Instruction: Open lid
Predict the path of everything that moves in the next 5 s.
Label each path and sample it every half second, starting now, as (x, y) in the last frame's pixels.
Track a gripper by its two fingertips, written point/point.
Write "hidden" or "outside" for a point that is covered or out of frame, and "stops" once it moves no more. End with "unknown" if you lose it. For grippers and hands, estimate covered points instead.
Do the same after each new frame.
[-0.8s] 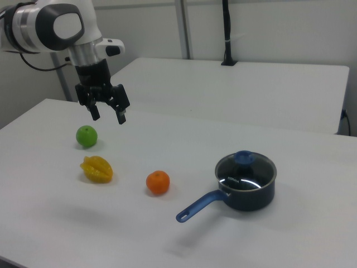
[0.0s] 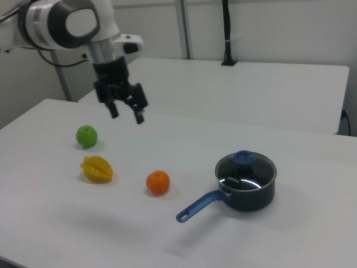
glass lid with blue knob: (245, 171) (245, 171) (245, 171) (245, 171) (246, 171) (246, 171) (247, 171) (247, 163) (216, 139) (187, 139) (161, 149)
gripper: (141, 122)/(118, 117) (203, 133)/(180, 124) (243, 150)/(220, 140) (251, 162)/(230, 151) (252, 165)/(231, 153) (255, 167)/(236, 155) (254, 167)/(238, 156) (253, 159)/(239, 150) (227, 132)/(214, 124) (171, 131)/(160, 125) (144, 148)/(133, 143)

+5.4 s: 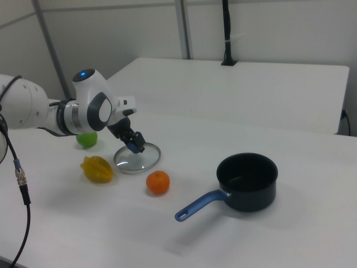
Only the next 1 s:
gripper: (141, 150)/(130, 145) (143, 150)/(130, 145) (144, 139)/(127, 133)

